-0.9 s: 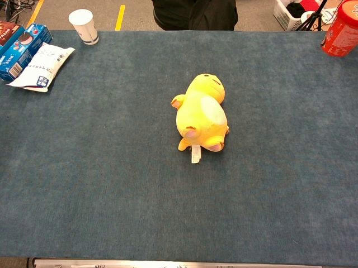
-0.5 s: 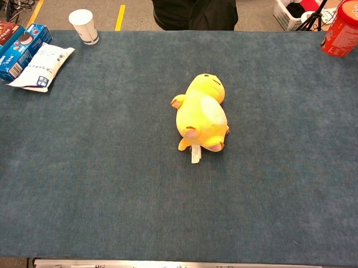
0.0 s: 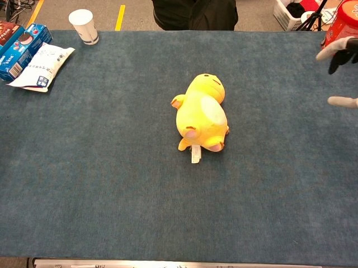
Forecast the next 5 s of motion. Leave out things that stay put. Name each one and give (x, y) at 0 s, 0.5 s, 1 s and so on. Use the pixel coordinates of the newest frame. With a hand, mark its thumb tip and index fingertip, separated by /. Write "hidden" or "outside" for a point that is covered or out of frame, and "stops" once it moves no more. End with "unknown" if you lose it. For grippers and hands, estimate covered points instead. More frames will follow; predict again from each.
five-fingered robot hand: (329, 100)/(317, 58) (245, 122)/(219, 89) (214, 131)/(184, 107) (202, 136)/(179, 119) (200, 140)/(186, 127) (199, 137)/(190, 126) (197, 135)/(187, 125) (194, 133)/(185, 122) (202, 128)/(180, 107) (240, 109)/(205, 57) (313, 85)/(296, 22)

